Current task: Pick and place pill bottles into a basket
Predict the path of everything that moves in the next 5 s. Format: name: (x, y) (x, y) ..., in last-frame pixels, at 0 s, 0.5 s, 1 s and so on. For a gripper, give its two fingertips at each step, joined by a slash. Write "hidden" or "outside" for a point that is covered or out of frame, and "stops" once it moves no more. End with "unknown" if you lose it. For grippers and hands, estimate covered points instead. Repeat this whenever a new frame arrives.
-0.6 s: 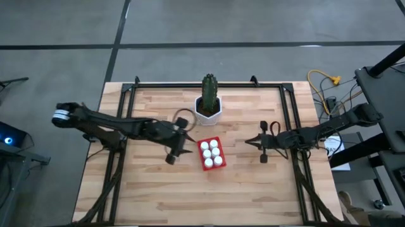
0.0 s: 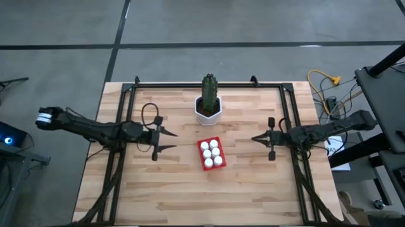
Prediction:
robot's left gripper: (178, 135)/(177, 144) (171, 137)/(171, 138) (166, 140)/(166, 140) (163, 143)/(163, 143) (162, 144)/(162, 144) (161, 140)/(161, 140) stops
robot's right gripper: (251, 139)/(251, 139) (256, 138)/(256, 138) (257, 137)/(257, 137) (257, 138)/(257, 138) (257, 141)/(257, 141) (257, 135)/(257, 135) (258, 135)/(258, 135) (258, 137)/(258, 137) (258, 142)/(258, 142) (258, 140)/(258, 140) (259, 135)/(259, 135)

